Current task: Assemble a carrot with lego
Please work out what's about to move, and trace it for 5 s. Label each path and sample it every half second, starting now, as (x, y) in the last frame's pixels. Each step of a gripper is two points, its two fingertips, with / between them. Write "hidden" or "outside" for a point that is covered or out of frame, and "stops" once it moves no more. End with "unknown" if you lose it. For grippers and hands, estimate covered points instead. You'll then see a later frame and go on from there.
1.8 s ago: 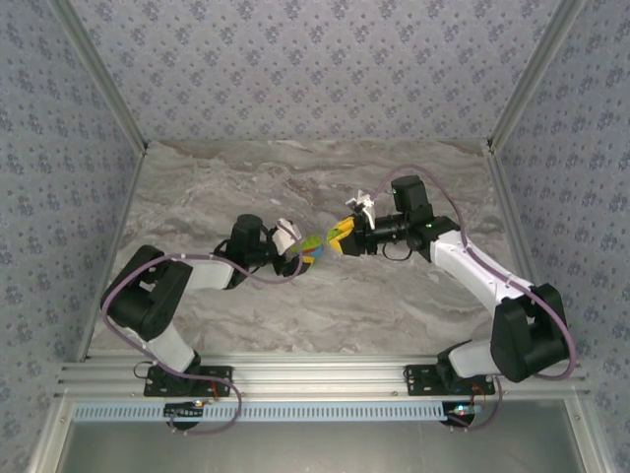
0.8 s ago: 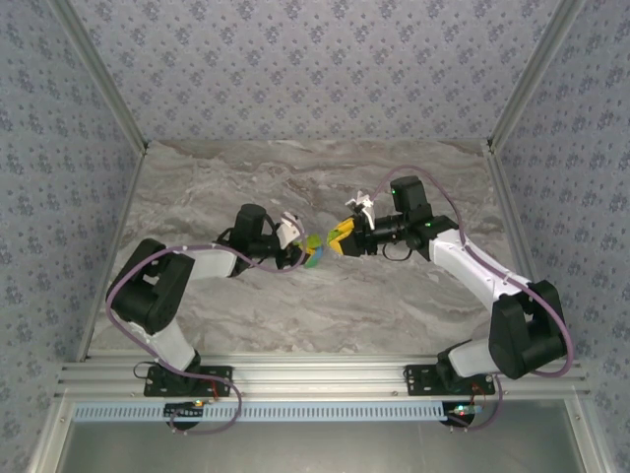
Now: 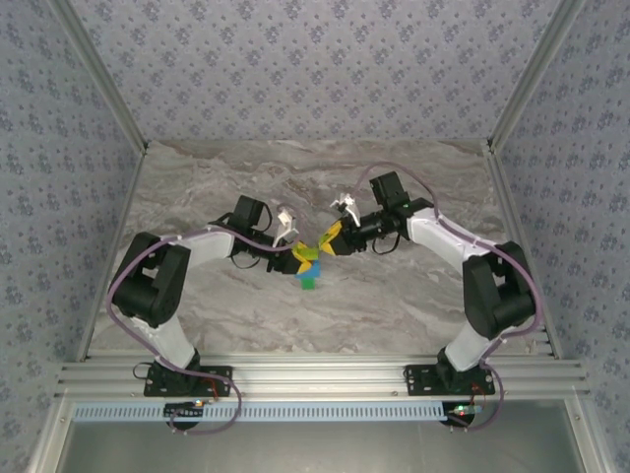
lime green lego brick: (324, 241) (316, 237) (315, 242) (315, 246) stops
robot's right gripper: (323, 246)/(324, 240) (314, 244)/(315, 238) (310, 249)/(311, 243) (315, 252)/(315, 247) (315, 253)/(315, 248) (313, 256)/(313, 251) (312, 258)/(312, 253) (312, 260)/(312, 254) (312, 260)/(312, 254) (312, 263)/(313, 253) (320, 270)/(323, 254)

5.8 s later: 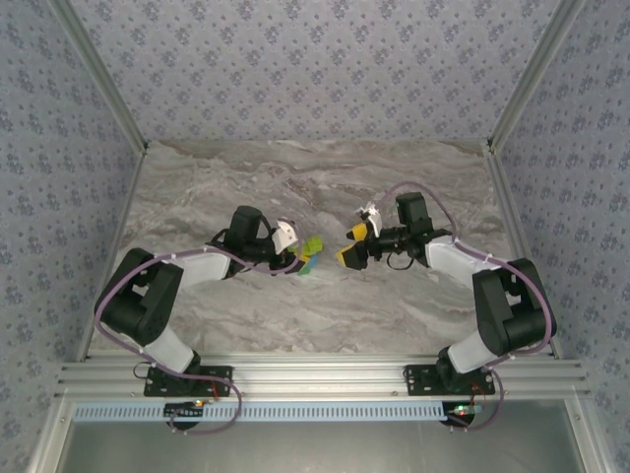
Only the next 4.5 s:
multicolored lego assembly: (305, 258) (304, 255) (304, 252) (304, 245) (297, 240) stops
lime green lego brick: (315, 242) (314, 244) (313, 242) (306, 226) (287, 224) stops
robot's left gripper: (305, 248)/(309, 259) (302, 240)/(311, 266) (296, 230)/(308, 260) (300, 201)/(314, 231) (288, 192)/(304, 222) (230, 208)/(262, 223) (174, 229)/(210, 226) (178, 233)/(212, 228) (174, 230)/(208, 226) (183, 227)/(216, 226)
robot's right gripper: (336, 254)/(347, 236) (336, 254)/(347, 236) (336, 256)/(346, 239) (335, 257)/(344, 240) (335, 256)/(345, 240) (337, 236)/(358, 224) (359, 229)/(390, 219) (426, 232)/(461, 236) (426, 225)/(460, 228) (423, 223)/(458, 227)

